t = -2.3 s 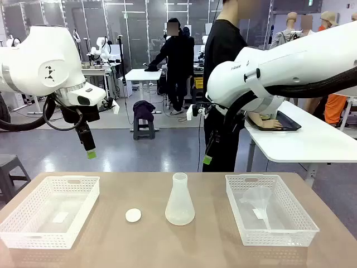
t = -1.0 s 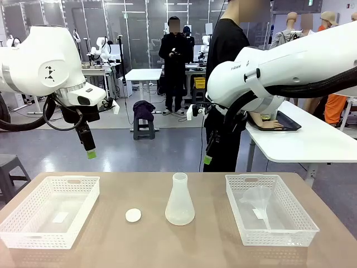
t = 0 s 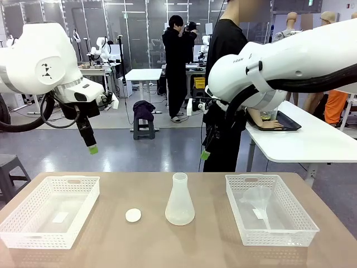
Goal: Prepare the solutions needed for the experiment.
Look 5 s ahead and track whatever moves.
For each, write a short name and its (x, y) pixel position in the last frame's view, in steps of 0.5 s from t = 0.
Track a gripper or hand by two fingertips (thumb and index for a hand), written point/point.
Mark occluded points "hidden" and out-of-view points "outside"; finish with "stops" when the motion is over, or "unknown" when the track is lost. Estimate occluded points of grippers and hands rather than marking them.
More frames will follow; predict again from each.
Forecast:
clear graduated cylinder: (274, 106) (274, 106) (276, 107) hidden hidden (221, 102) (195, 102) (173, 104) (157, 108) (155, 117) (152, 125)
clear measuring beaker with handle: (266, 112) (266, 112) (266, 112) hidden hidden (245, 103) (221, 105) (199, 107) (184, 111) (187, 122) (189, 132)
hand on the left: (277, 121)/(283, 126) (278, 119)/(282, 125) (277, 114)/(277, 118) (263, 112)/(264, 117) (249, 110)/(251, 115) (227, 107)/(229, 113) (198, 106)/(198, 113) (177, 108)/(176, 114) (161, 112)/(159, 118) (159, 122)/(156, 127) (158, 131)/(153, 136)
hand on the right: outside outside (260, 108)/(269, 110) outside outside (240, 98)/(252, 103) (219, 99)/(226, 104) (200, 100)/(203, 105) (186, 103)/(188, 108) (186, 113)/(192, 120) (186, 121)/(195, 130)
robot's left gripper: (94, 152)/(90, 138) (92, 150)/(90, 137) (86, 144)/(84, 134) (66, 146)/(67, 140) (60, 150)/(63, 144) (49, 147)/(42, 148) (31, 150)/(10, 165) (30, 134)/(12, 157) (28, 122)/(15, 150) (34, 123)/(28, 152) (29, 122)/(23, 151)
robot's right gripper: (205, 146)/(203, 158) (203, 139)/(203, 151) (208, 134)/(209, 144) (228, 139)/(231, 150) (231, 141)/(233, 151) (247, 148)/(240, 152) (260, 151)/(243, 138) (258, 149)/(241, 132) (257, 152)/(241, 135) (262, 152)/(246, 138) (279, 145)/(270, 147)

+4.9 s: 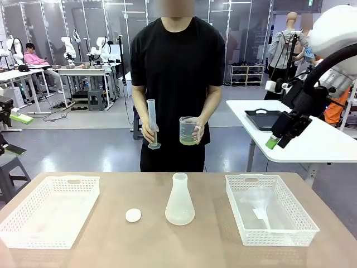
clear plastic funnel: (259, 200) (259, 200) (259, 200) (259, 200) (259, 200) (259, 200) (259, 200) (259, 200) (259, 200) (261, 193) (263, 183)
clear graduated cylinder: (152, 124) (143, 133) (136, 138) (133, 140) (132, 142) (132, 143) (135, 143) (142, 144) (142, 145) (140, 146) (140, 147)
clear measuring beaker with handle: (189, 131) (184, 136) (180, 136) (179, 136) (179, 137) (181, 139) (184, 141) (188, 144) (187, 145) stops
hand on the left: (158, 130)/(154, 135) (149, 138)/(144, 144) (142, 143)/(138, 150) (140, 145)/(136, 152) (139, 147)/(135, 154) (139, 148)/(135, 155) (143, 148)/(138, 154) (149, 148)/(145, 154) (149, 148)/(145, 155) (147, 149)/(142, 156) (146, 150)/(141, 157)
hand on the right: (186, 120)/(195, 129) (179, 124)/(192, 132) (175, 125)/(189, 133) (174, 124)/(188, 134) (174, 125)/(188, 135) (176, 127)/(190, 137) (179, 128)/(193, 139) (183, 131)/(197, 142) (182, 132)/(196, 143) stops
robot's right gripper: (279, 147)/(268, 146) (274, 144)/(268, 149) (277, 143)/(271, 148) (269, 144)/(271, 155) (262, 158)/(265, 170) (262, 174)/(266, 183) (263, 185)/(268, 194) (261, 192)/(266, 200) (262, 195)/(265, 199) (263, 195)/(264, 196) (265, 184)/(265, 185)

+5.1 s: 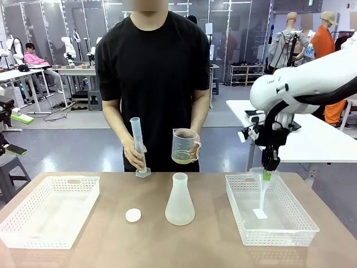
clear plastic funnel: (264, 180) (265, 157) (266, 133) (255, 123) (217, 123) (193, 126) (186, 131) (180, 136) (181, 144) (181, 151) (178, 162)
robot's right gripper: (266, 178)/(266, 179) (268, 133)/(268, 135) (268, 125)/(268, 127) (266, 124)/(266, 126) (216, 126)/(217, 128) (191, 129)/(193, 131) (189, 132)/(191, 135) (187, 140)/(188, 142) (188, 148)/(189, 151) (187, 155)/(189, 157) (185, 161)/(187, 163)

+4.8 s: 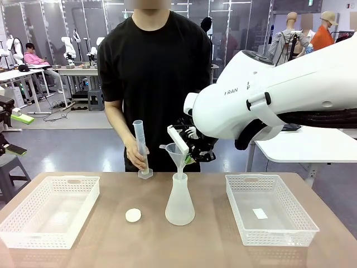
clear plastic funnel: (179, 155) (178, 169) stops
clear graduated cylinder: (142, 150) (141, 150) (139, 151) (134, 150) (132, 150) (133, 151) (133, 151) (134, 153) (136, 152) (136, 151) (136, 149)
clear measuring beaker with handle: (186, 147) (189, 147) (196, 145) (201, 143) (202, 142) (202, 142) (204, 142) (209, 144) stops
hand on the left: (148, 152)/(144, 160) (148, 153)/(144, 160) (145, 153)/(141, 161) (140, 151)/(137, 160) (137, 150)/(133, 160) (135, 145)/(134, 160) (134, 146)/(132, 161) (136, 148)/(132, 162) (139, 147)/(133, 160) (140, 145)/(133, 159) (141, 143)/(132, 156)
hand on the right: (180, 134)/(195, 146) (183, 134)/(198, 145) (191, 132)/(207, 144) (196, 130)/(212, 142) (197, 129)/(214, 141) (197, 129)/(213, 140) (197, 130)/(216, 140) (203, 132)/(222, 136) (200, 135)/(219, 134) (195, 143)/(214, 133) (195, 145)/(210, 133)
robot's right gripper: (185, 159)/(187, 162) (183, 160)/(189, 168) (181, 157)/(190, 171) (181, 158)/(191, 171) (181, 158)/(191, 171) (176, 148)/(186, 162) (215, 142)/(225, 156) (261, 146)/(269, 162) (266, 151)/(272, 166) (265, 162)/(267, 176) (260, 172)/(252, 173)

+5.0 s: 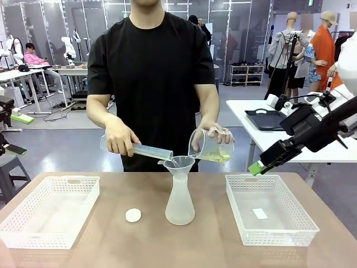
clear graduated cylinder: (136, 149) (136, 148) (136, 146) (137, 145) (137, 144) (137, 142) (138, 140) (139, 140) (145, 140) (144, 138) (145, 136)
clear measuring beaker with handle: (211, 145) (211, 145) (211, 145) (210, 143) (207, 142) (204, 141) (201, 140) (201, 139) (206, 137) (200, 139) (201, 136)
hand on the left: (141, 143)/(132, 156) (141, 142)/(132, 154) (141, 141)/(132, 153) (142, 140)/(132, 151) (142, 139)/(131, 150) (143, 137)/(131, 147) (145, 135)/(131, 145) (145, 134)/(133, 146) (146, 135)/(144, 150) (148, 140)/(149, 153) (150, 139)/(149, 150)
hand on the right: (195, 145)/(210, 133) (195, 146)/(209, 134) (195, 146)/(207, 134) (194, 146)/(204, 133) (193, 145)/(200, 133) (193, 146)/(193, 132) (193, 147)/(186, 132) (194, 143)/(192, 130) (196, 128)/(220, 129) (195, 128)/(213, 137) (195, 125)/(214, 134)
robot's right gripper: (260, 172)/(252, 173) (241, 158)/(236, 144) (238, 157)/(234, 142) (241, 157)/(237, 142) (240, 157)/(236, 142) (240, 157)/(236, 142) (240, 157)/(236, 142) (241, 159)/(237, 140) (243, 162)/(239, 137) stops

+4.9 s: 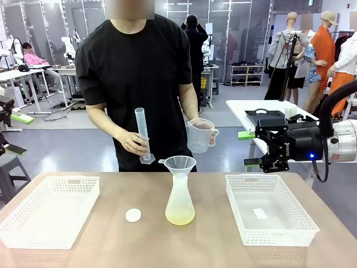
clear graduated cylinder: (143, 136) (157, 135) (192, 137) (231, 150) (241, 165) (244, 172) stops
clear measuring beaker with handle: (200, 136) (215, 139) (245, 148) (265, 166) (265, 179) (264, 184) stops
hand on the left: (148, 139)/(147, 151) (161, 139)/(161, 149) (195, 138)/(197, 147) (232, 146)/(235, 158) (244, 167)/(243, 176) (247, 175)/(245, 183) (218, 171)/(216, 179) (158, 162)/(154, 169) (130, 171)/(126, 178) (134, 171)/(130, 178) (139, 169)/(136, 176)
hand on the right: (194, 125)/(213, 133) (208, 128)/(227, 136) (236, 136)/(258, 143) (254, 153)/(279, 158) (255, 165)/(281, 170) (254, 170)/(282, 174) (245, 168)/(264, 173) (221, 164)/(225, 169) (203, 164)/(206, 170) (204, 163)/(208, 170) (213, 166)/(216, 171)
robot's right gripper: (243, 163)/(238, 136) (233, 159)/(224, 134) (221, 147)/(204, 128) (208, 144)/(185, 131) (207, 143)/(184, 132) (209, 149)/(186, 138) (208, 164)/(186, 154) (204, 170)/(183, 159) (200, 176)/(181, 167) (194, 176)/(186, 172) (191, 174)/(189, 173)

